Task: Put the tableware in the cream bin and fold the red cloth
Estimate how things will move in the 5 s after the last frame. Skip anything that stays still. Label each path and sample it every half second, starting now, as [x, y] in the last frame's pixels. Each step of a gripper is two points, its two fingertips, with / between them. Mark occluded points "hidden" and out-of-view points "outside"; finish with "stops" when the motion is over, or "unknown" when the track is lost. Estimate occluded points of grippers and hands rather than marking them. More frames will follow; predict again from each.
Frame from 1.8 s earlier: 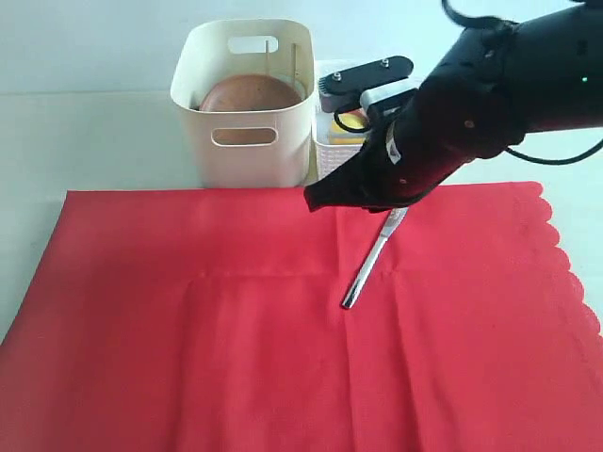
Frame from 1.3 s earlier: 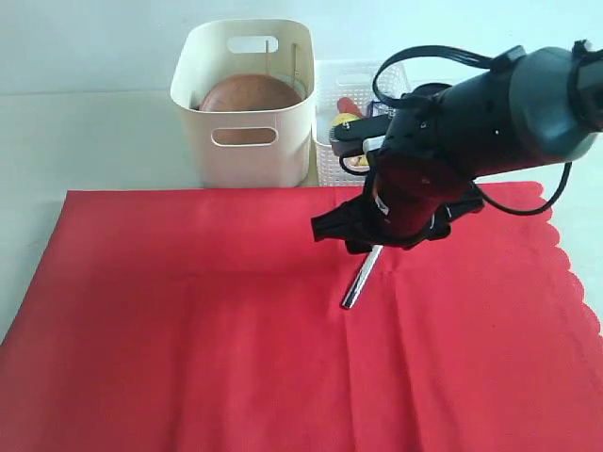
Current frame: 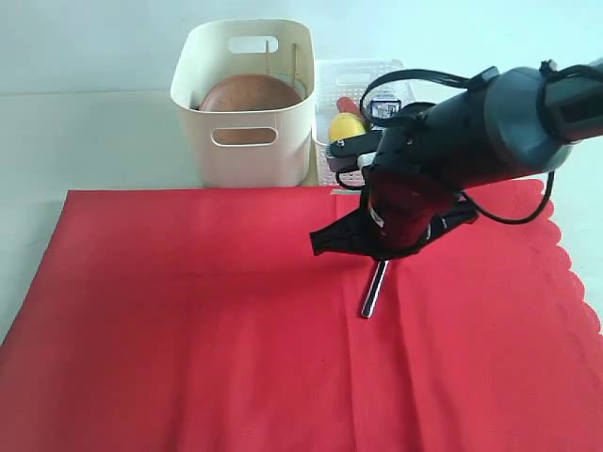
silver table knife: [385, 254] [385, 254] [389, 257] [403, 266] [403, 266] [403, 266] [408, 267] [432, 274] [427, 260] [432, 272] [434, 280]
red scalloped cloth: [303, 324] [303, 324] [303, 324] [303, 324] [303, 324] [303, 324] [306, 325] [320, 328] stops
robot's right gripper: [379, 252]/[380, 252] [377, 248]/[382, 248] [363, 261]/[397, 257] [395, 267]/[396, 267] [392, 253]/[393, 253] [398, 253]/[410, 251] [371, 265]/[409, 260] [417, 271]/[429, 269] [416, 252]/[427, 249] [419, 277]/[434, 273] [419, 257]/[421, 257]

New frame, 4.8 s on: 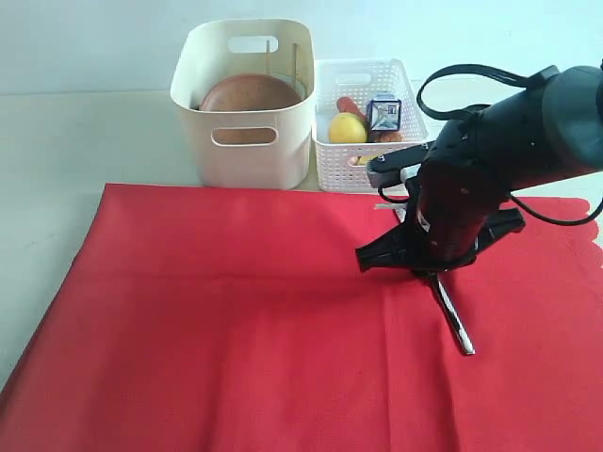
silver table knife: [434, 280] [434, 280] [435, 275] [435, 252] [363, 158] [284, 63] [249, 30] [248, 55] [250, 61] [229, 92] [218, 104]
robot's right gripper: [414, 272]/[434, 267] [417, 257]/[429, 255] [415, 263]/[431, 261] [418, 234]/[431, 233] [331, 128]/[343, 127] [264, 33]/[276, 32] outside [233, 30]/[243, 29] [235, 37]/[245, 36] [228, 39]/[253, 36] [249, 39]/[285, 33]

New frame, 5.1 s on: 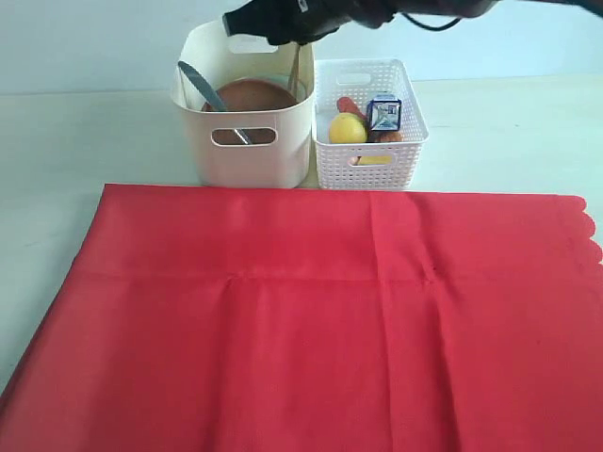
red scalloped cloth: [322, 329] [322, 329] [322, 328] [318, 327] [306, 327] [291, 328] [285, 329] stops
robot's right gripper: [264, 25]/[295, 19] [322, 6]/[322, 6] [360, 175]/[360, 174] [402, 288]/[403, 288] [352, 251]/[352, 251] [349, 274]/[349, 274] [335, 237]/[336, 237] [365, 128]/[365, 128] [509, 197]/[509, 197] [557, 268]/[557, 268] [538, 300]/[538, 300]

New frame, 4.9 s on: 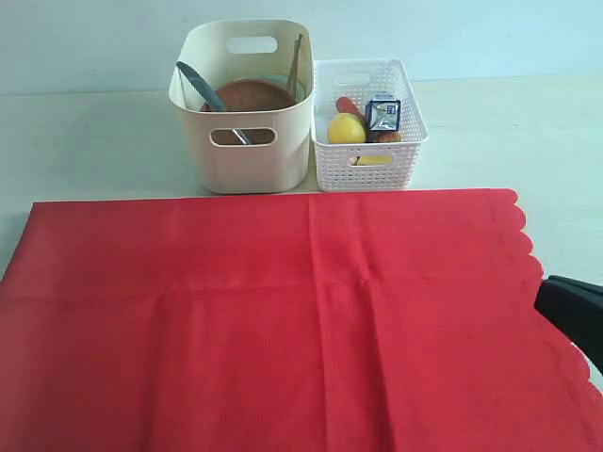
robot's right gripper: [543, 297]/[543, 297] [539, 288]/[539, 288] [536, 302]/[536, 301] [535, 306]/[536, 306] [561, 283]/[561, 283] outside outside outside outside stops

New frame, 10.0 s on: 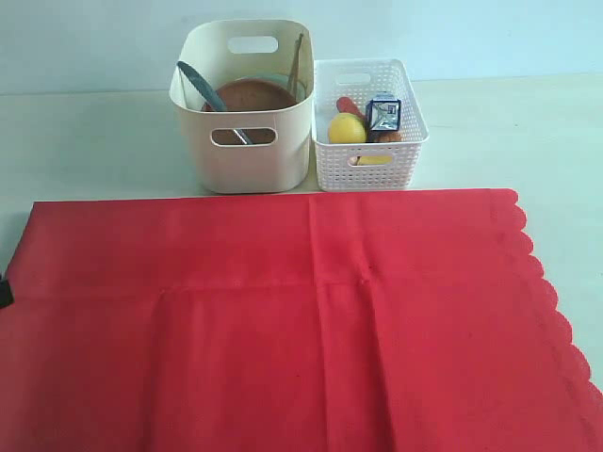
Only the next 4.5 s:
red scalloped cloth: [285, 329] [286, 329] [284, 328] [269, 320] [261, 307] [324, 307] [361, 317] [379, 323] stops
robot's left gripper: outside/[17, 279] [3, 303]/[82, 293] [44, 301]/[48, 300] [4, 245]/[9, 244] [121, 152]/[126, 153] [305, 148]/[310, 150] [424, 183]/[448, 196] [427, 190]/[497, 232] [315, 119]/[317, 121] [174, 117]/[176, 117]
robot's right gripper: outside outside outside outside [553, 296]/[553, 296] [524, 349]/[524, 349] [523, 331]/[523, 331] [549, 223]/[549, 223] [511, 252]/[546, 251] [360, 263]/[416, 247]

